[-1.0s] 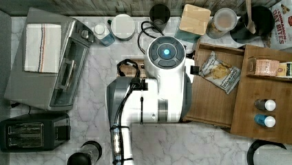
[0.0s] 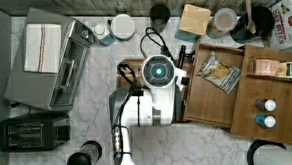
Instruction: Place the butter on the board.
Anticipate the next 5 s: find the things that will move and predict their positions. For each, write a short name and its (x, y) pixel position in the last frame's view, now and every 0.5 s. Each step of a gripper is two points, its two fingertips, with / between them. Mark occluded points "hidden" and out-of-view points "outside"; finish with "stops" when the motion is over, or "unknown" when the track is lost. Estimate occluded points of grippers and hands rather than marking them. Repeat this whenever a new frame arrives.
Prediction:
gripper: (153, 79)/(151, 75) (140, 98)/(138, 94) (134, 110)/(132, 107) (133, 109)/(131, 106) (129, 107)/(127, 105) (133, 114)/(125, 104) (135, 117)/(124, 102) (136, 118)/(125, 104) (136, 117)/(125, 102) (135, 116)/(125, 101) (135, 114)/(124, 100)

